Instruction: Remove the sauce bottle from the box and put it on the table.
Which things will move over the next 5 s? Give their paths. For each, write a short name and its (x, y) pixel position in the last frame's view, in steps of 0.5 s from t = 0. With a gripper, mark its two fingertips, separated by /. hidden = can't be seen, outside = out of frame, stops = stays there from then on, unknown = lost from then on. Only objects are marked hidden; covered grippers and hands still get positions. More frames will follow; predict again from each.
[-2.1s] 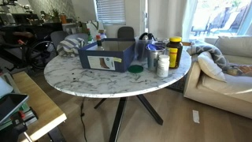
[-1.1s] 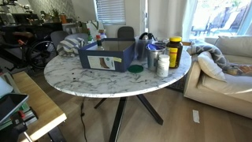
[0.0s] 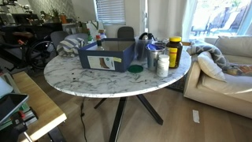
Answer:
gripper: outside outside (96, 15)/(80, 14) (98, 18)/(85, 17) (96, 34)/(86, 31) (95, 36)/(86, 33) (98, 37)/(89, 35) (102, 41)/(93, 39) (103, 44)/(95, 43) (103, 45)/(97, 44) (102, 45)/(99, 45)

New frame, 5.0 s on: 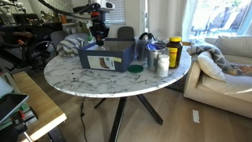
red-capped sauce bottle: (102, 50) (92, 43) (83, 22) (83, 27) (83, 31) (84, 35) (85, 38) (85, 42) (86, 44) stops
gripper: (102, 45)/(99, 45) (93, 38)/(89, 37) (84, 11)/(81, 12) (85, 15)/(82, 16) (83, 22)/(80, 23) (85, 30)/(82, 30) (86, 34)/(83, 34) (85, 35)/(83, 35) (86, 38)/(83, 38) (86, 38)/(83, 38) (88, 34)/(81, 34)

